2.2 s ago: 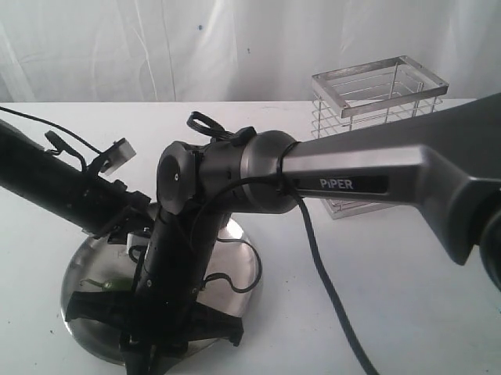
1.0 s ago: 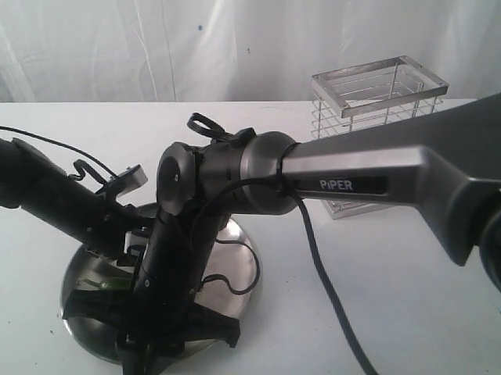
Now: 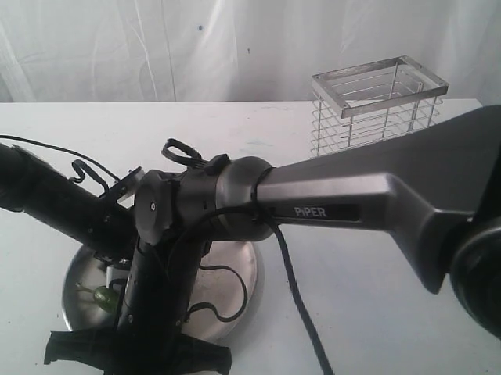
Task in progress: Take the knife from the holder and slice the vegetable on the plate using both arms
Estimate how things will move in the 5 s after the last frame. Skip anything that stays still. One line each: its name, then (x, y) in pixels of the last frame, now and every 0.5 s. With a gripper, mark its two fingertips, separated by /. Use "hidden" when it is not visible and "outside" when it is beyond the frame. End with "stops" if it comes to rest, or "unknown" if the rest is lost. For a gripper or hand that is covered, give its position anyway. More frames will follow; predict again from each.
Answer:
black knife: (125, 361) (127, 346) (131, 318) (149, 298) (157, 296) (159, 294) (152, 291) (148, 287) (150, 285) (137, 291) (112, 301)
robot's left gripper: (183, 280)/(184, 279) (169, 232)/(170, 230) (170, 211)/(171, 210) (149, 190)/(150, 188) (164, 194)/(164, 192) (158, 191)/(159, 189) (177, 209)/(178, 208) (180, 220)/(181, 219) (182, 204)/(184, 203) (142, 137)/(143, 136) (151, 168)/(152, 167)
robot's right gripper: outside outside outside (140, 337)/(156, 337) (143, 329)/(157, 330) (152, 332)/(167, 331) (137, 322)/(152, 323) (136, 314)/(150, 315) (140, 309)/(154, 309) (98, 340)/(114, 342) (81, 334)/(95, 340)

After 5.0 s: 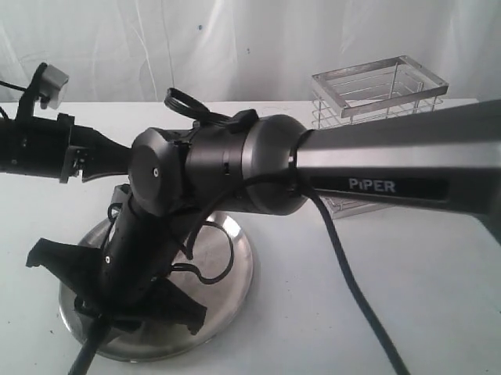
black knife: (112, 301) (135, 315) (169, 271) (202, 228) (219, 201) (214, 198) (211, 197) (209, 197) (186, 212) (128, 277) (131, 293)
green cucumber: hidden (134, 295) (132, 295) (130, 295) (130, 289) (136, 274) (139, 264) (139, 262) stops
robot's left gripper: (151, 168)/(152, 167) (145, 213)/(146, 212) (117, 191)/(118, 191) (125, 256)/(109, 300) (126, 266)/(114, 315) (137, 259)/(137, 283) (132, 254)/(134, 278) (132, 246)/(135, 283) (122, 195)/(136, 224) (111, 216)/(113, 217) (106, 225)/(109, 225)
robot's right gripper: (81, 334)/(95, 340) (97, 371)/(111, 373) (218, 252)/(231, 252) (223, 224)/(234, 225) (220, 222)/(230, 223) (212, 219)/(222, 221) (208, 218)/(219, 220) (208, 218)/(219, 220) (173, 232)/(185, 235) (117, 299)/(131, 304) (109, 306)/(121, 313)

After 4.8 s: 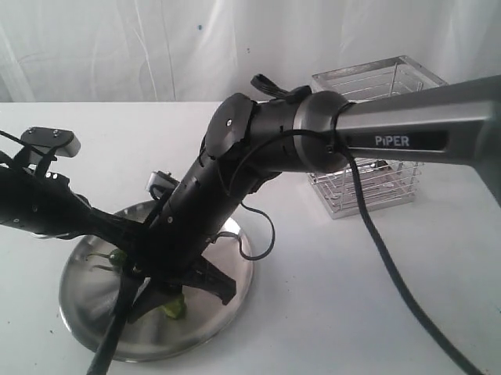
black knife: (128, 291) (135, 297) (136, 297) (136, 297) (136, 297) (136, 297) (142, 296) (155, 293) (156, 295) (145, 302) (148, 305)
robot's left gripper: (106, 224)/(108, 225) (106, 224)/(109, 224) (106, 223)/(108, 223) (106, 223)/(108, 223) (104, 230)/(106, 230) (80, 229)/(83, 228) (82, 229)/(84, 229) (81, 229)/(84, 228) (84, 233)/(86, 232) (87, 234)/(89, 233) (93, 222)/(95, 221)
robot's right gripper: (110, 311)/(123, 317) (115, 318)/(127, 325) (115, 319)/(127, 325) (116, 318)/(128, 325) (116, 318)/(128, 324) (116, 319)/(128, 326) (124, 321)/(136, 326) (138, 314)/(151, 318) (141, 314)/(154, 315) (129, 328)/(143, 330) (130, 337)/(143, 338)

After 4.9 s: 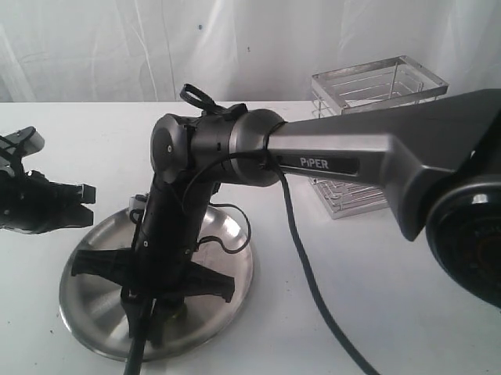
black knife: (147, 306) (149, 301) (164, 282) (179, 264) (175, 286) (187, 287) (189, 286) (186, 290) (190, 295) (186, 291) (187, 292)
green cucumber: hidden (139, 259) (157, 259) (176, 259) stops
round steel plate: (157, 280) (157, 280) (177, 280) (196, 281) stops
cucumber end piece: (174, 305) (174, 305) (195, 305) (216, 305) stops
robot's left gripper: (93, 220)/(95, 220) (76, 231)/(89, 227) (77, 259)/(105, 247) (112, 251)/(134, 232) (110, 239)/(131, 219) (110, 236)/(131, 216) (111, 233)/(131, 213) (111, 230)/(131, 210) stops
robot's right gripper: (129, 334)/(142, 336) (136, 324)/(149, 326) (127, 290)/(141, 293) (166, 293)/(179, 293) (162, 312)/(175, 315) (179, 302)/(192, 305) (177, 313)/(190, 316) (168, 307)/(181, 310) (173, 312)/(185, 316) (171, 309)/(183, 313) (173, 316)/(185, 320)

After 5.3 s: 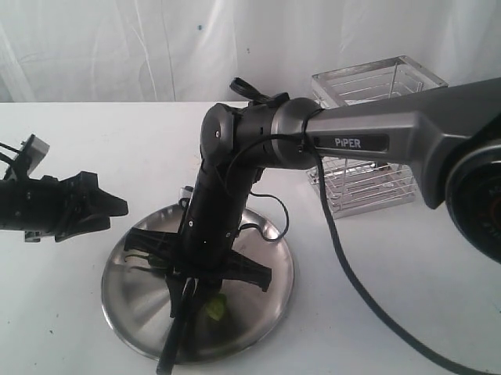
black knife: (189, 294) (188, 294) (188, 294) (188, 294) (188, 294) (190, 293) (187, 298) (184, 302) (179, 308) (173, 315) (160, 323)
green cucumber: (177, 259) (177, 259) (177, 259) (177, 259) (177, 259) (177, 259) (170, 267) (168, 271) hidden hidden (132, 283)
round steel plate: (198, 282) (198, 282) (198, 282) (198, 282) (198, 282) (198, 282) (196, 283) (196, 283) (195, 284) (192, 286) (188, 286)
robot's left gripper: (113, 227)/(133, 207) (143, 182)/(144, 180) (183, 197)/(183, 196) (206, 219)/(207, 218) (225, 239)/(227, 238) (220, 243)/(221, 242) (210, 259)/(211, 258) (209, 263)/(211, 262) (201, 277)/(203, 276) (197, 282)/(199, 281) (164, 262)/(166, 261)
robot's right gripper: (172, 316)/(184, 320) (171, 316)/(183, 320) (171, 317)/(183, 320) (170, 316)/(182, 320) (169, 317)/(181, 320) (170, 315)/(182, 318) (166, 331)/(178, 334) (162, 336)/(174, 339) (156, 350)/(168, 353) (151, 362)/(164, 364) (138, 357)/(151, 359)

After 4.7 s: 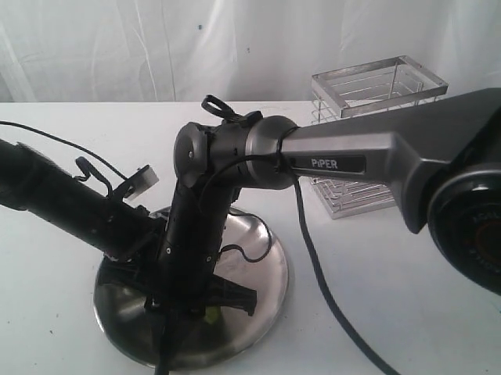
black knife: (171, 316) (153, 328) (203, 263) (236, 239) (225, 266) stops
robot's left gripper: (192, 276)/(193, 275) (156, 220)/(158, 219) (133, 174)/(134, 173) (121, 151)/(122, 149) (119, 118)/(119, 116) outside outside outside outside stops
robot's right gripper: (150, 363)/(163, 365) outside (154, 318)/(167, 320) (232, 266)/(242, 267) (242, 260)/(276, 257) (489, 113)/(490, 113) outside outside outside outside outside

